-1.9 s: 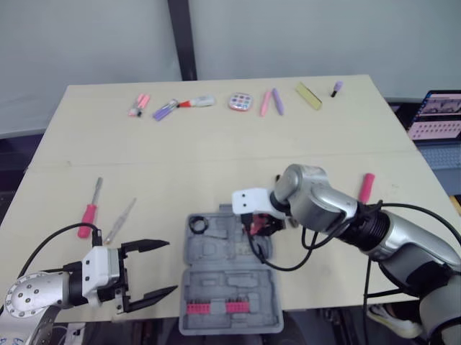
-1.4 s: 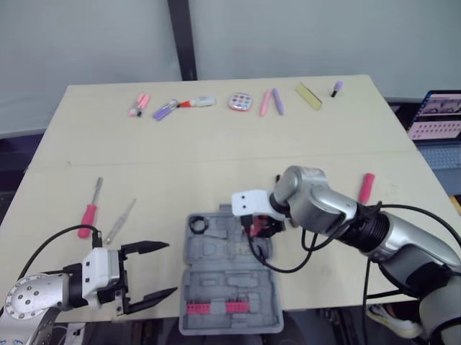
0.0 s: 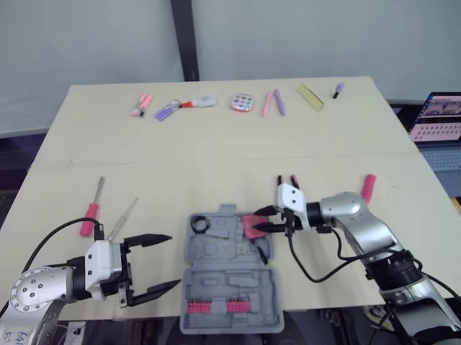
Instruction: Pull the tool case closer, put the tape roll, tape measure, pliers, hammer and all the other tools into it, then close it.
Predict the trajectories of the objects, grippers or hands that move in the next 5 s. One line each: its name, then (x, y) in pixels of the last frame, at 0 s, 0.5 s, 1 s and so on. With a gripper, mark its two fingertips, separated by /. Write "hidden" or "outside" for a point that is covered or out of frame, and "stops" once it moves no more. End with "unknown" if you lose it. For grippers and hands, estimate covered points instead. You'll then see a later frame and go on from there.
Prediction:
left gripper: (173, 237)/(181, 280) (173, 237)/(181, 280) (173, 237)/(181, 280) (173, 237)/(181, 280) (173, 237)/(181, 279) (170, 235)/(182, 275) (155, 241)/(173, 276) (145, 248)/(163, 284) (169, 233)/(182, 274) (178, 235)/(185, 278) (179, 235)/(187, 278)
right gripper: (253, 213)/(252, 226) (253, 214)/(251, 227) (253, 215)/(251, 228) (254, 217)/(253, 229) (255, 217)/(254, 230) (258, 218)/(256, 231) (288, 238)/(285, 252) (308, 268)/(306, 283) (317, 239)/(300, 265) (311, 229)/(289, 232) (303, 219)/(286, 222)

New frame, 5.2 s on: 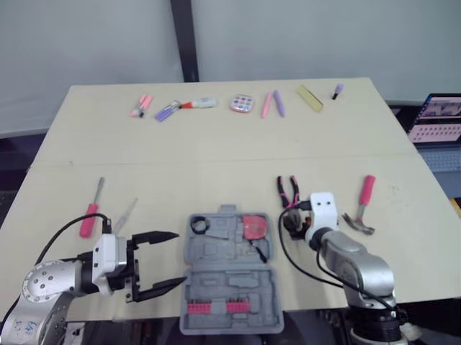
pink and black pliers: (290, 201) (289, 200) (287, 196) (285, 189) (243, 226) (223, 248) (216, 245) (215, 246) stops
left gripper: (179, 235)/(187, 277) (178, 236)/(186, 278) (173, 235)/(181, 277) (164, 233)/(173, 274) (147, 240)/(156, 282) (138, 244)/(149, 284) (138, 249)/(148, 290) (146, 249)/(155, 291) (149, 249)/(158, 291) (149, 247)/(158, 289) (151, 245)/(161, 286)
right gripper: (300, 216)/(285, 219) (298, 213)/(288, 216) (298, 207)/(291, 211) (299, 199)/(294, 205) (265, 223)/(264, 230) (246, 241)/(246, 248) (240, 241)/(240, 248) (239, 241)/(239, 249) (237, 244)/(237, 252) (236, 243)/(236, 265) (224, 240)/(224, 249)

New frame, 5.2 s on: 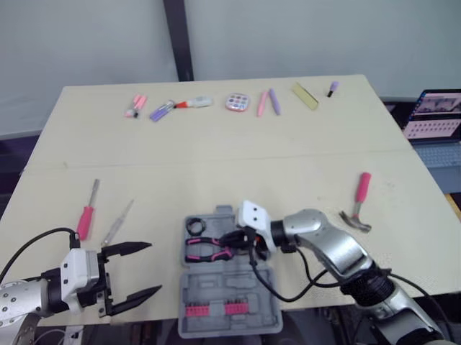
left gripper: (152, 244)/(162, 285) (154, 242)/(164, 284) (154, 243)/(165, 284) (154, 244)/(165, 285) (154, 244)/(165, 285) (154, 246)/(164, 286) (154, 246)/(165, 285) (154, 248)/(166, 286) (144, 256)/(158, 293) (136, 263)/(152, 298) (140, 261)/(155, 294)
right gripper: (219, 239)/(220, 243) (219, 240)/(220, 243) (219, 241)/(219, 245) (218, 242)/(219, 245) (218, 243)/(219, 247) (218, 245)/(219, 249) (220, 247)/(221, 251) (231, 248)/(231, 255) (274, 251)/(271, 273) (309, 255)/(303, 290) (310, 265)/(306, 296)

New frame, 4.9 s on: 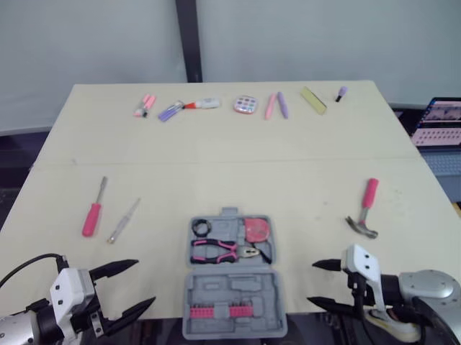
grey tool case: (233, 276) (233, 276) (233, 275) (233, 275) (233, 275) (233, 274) (232, 270) (230, 261) (231, 253) (231, 248) (234, 246)
pink tape measure: (256, 230) (256, 229) (256, 229) (256, 229) (256, 229) (257, 228) (256, 225) (255, 219) (254, 213) (254, 209) (256, 207)
pink and black pliers: (223, 252) (222, 251) (222, 251) (222, 251) (222, 251) (222, 250) (222, 246) (221, 239) (221, 232) (221, 227) (223, 226)
black tape roll: (201, 228) (201, 228) (200, 227) (200, 227) (201, 227) (201, 226) (201, 223) (202, 216) (201, 210) (202, 206) (204, 205)
left gripper: (139, 261)/(156, 297) (146, 263)/(155, 284) (152, 265)/(154, 271) (165, 268)/(166, 270) (182, 267)/(182, 270) (191, 266)/(191, 269) (193, 260)/(193, 263) (194, 252)/(194, 255) (194, 246)/(194, 249) (195, 241)/(195, 243) (198, 239)/(198, 242)
right gripper: (312, 265)/(307, 298) (304, 266)/(301, 286) (296, 267)/(295, 273) (288, 266)/(288, 269) (280, 265)/(280, 268) (272, 265)/(272, 268) (268, 261)/(268, 264) (266, 253)/(266, 256) (265, 245)/(265, 248) (265, 241)/(265, 244) (267, 238)/(267, 241)

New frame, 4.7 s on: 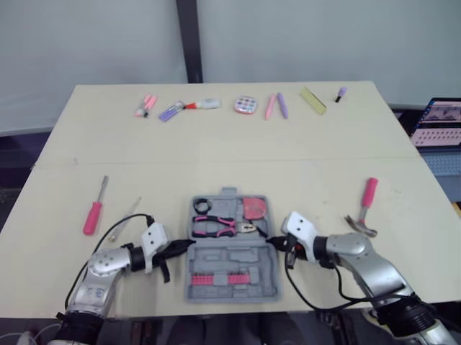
left gripper: (196, 240)/(196, 243) (199, 239)/(199, 241) (199, 237)/(199, 240) (200, 235)/(200, 238) (200, 235)/(200, 238) (200, 235)/(200, 238) (200, 235)/(200, 238) (200, 235)/(200, 238) (195, 239)/(195, 241) (161, 251)/(174, 273) (142, 265)/(161, 297)
right gripper: (266, 239)/(266, 242) (268, 237)/(268, 240) (269, 236)/(269, 238) (269, 234)/(269, 237) (269, 234)/(269, 236) (269, 234)/(269, 236) (269, 234)/(269, 236) (269, 234)/(269, 236) (274, 235)/(274, 238) (296, 253)/(293, 270) (307, 265)/(305, 294)

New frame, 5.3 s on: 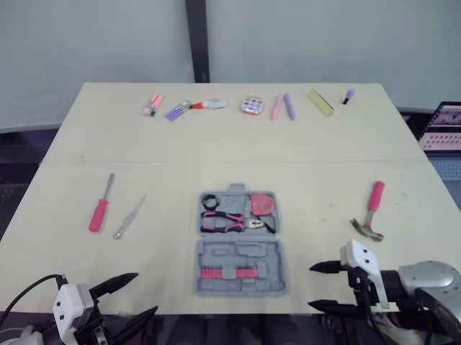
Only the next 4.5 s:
clear tester screwdriver: (130, 217) (128, 218) (132, 216) (127, 218) (128, 218) (129, 217) (129, 221) (126, 229) (150, 228) (191, 231)
left gripper: (139, 274)/(158, 306) (123, 254)/(148, 277) (91, 228)/(122, 240) (107, 211)/(134, 222) (118, 215)/(143, 226) (124, 213)/(147, 225) (129, 216)/(146, 225) (135, 224)/(137, 226) (154, 225)/(156, 231) (194, 228)/(196, 235)
right gripper: (309, 269)/(308, 303) (300, 250)/(297, 286) (299, 239)/(295, 278) (298, 233)/(292, 270) stops

